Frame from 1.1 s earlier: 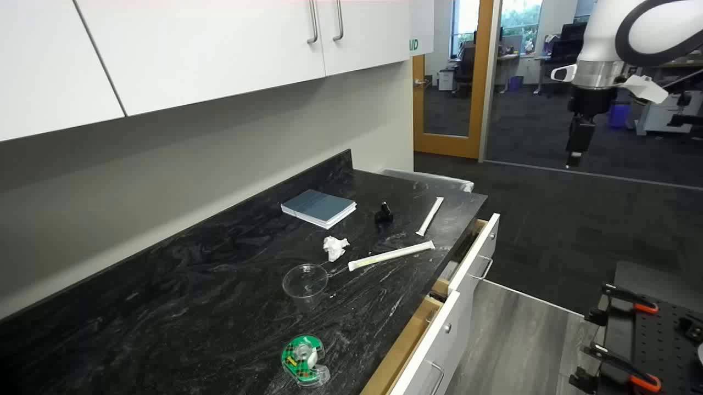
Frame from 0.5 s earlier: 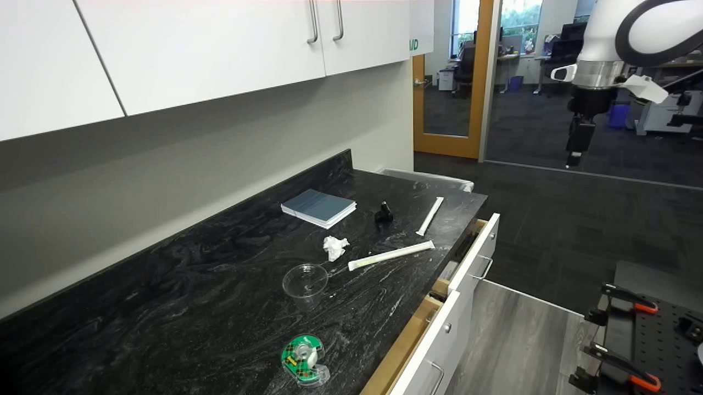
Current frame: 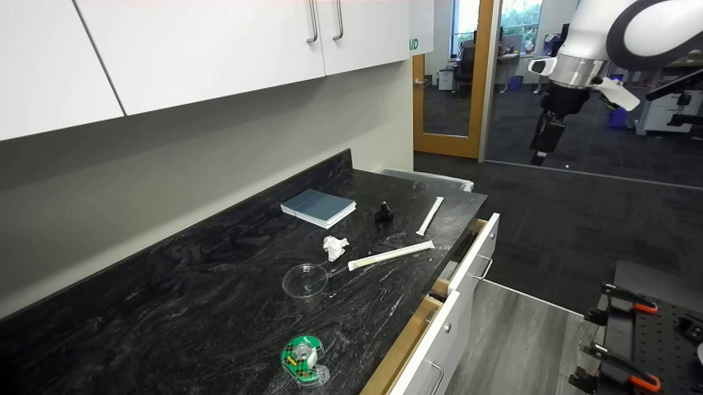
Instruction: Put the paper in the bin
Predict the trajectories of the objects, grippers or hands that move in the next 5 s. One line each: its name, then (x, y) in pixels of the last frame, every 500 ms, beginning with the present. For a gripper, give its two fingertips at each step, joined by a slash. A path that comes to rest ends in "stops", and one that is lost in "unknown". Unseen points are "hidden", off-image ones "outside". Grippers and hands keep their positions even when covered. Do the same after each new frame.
crumpled white paper: (335, 248) (335, 248) (335, 248) (335, 248) (335, 248) (335, 248) (335, 248) (339, 234) (345, 215) (354, 195) (408, 164)
gripper: (533, 149)/(535, 164) (464, 172)/(462, 192) (455, 176)/(449, 195) (414, 198)/(392, 206) (368, 212)/(340, 212) (345, 230)/(315, 231) (343, 239)/(315, 243) (332, 243)/(322, 245) (326, 243)/(326, 243) (351, 189)/(350, 189) (408, 157)/(408, 157)

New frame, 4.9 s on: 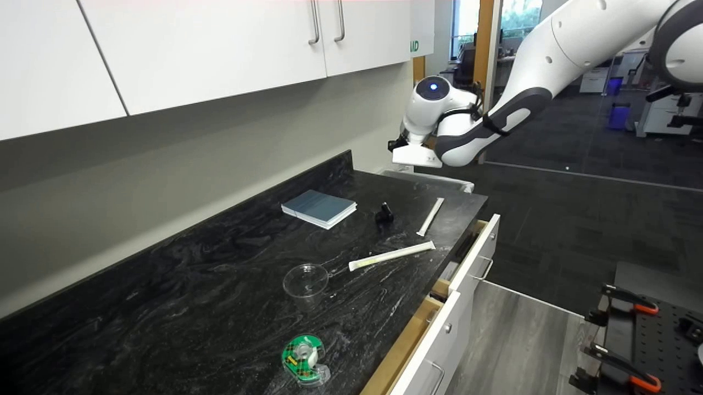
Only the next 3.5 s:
crumpled white paper: (408, 165) (413, 163) (426, 162) hidden hidden hidden hidden hidden
gripper: (402, 158)/(401, 158) (409, 159)/(408, 159) (426, 159)/(426, 159) (435, 156)/(435, 155) (433, 160)/(427, 157) (437, 159)/(420, 152) (455, 140)/(433, 134) (465, 141)/(441, 137)

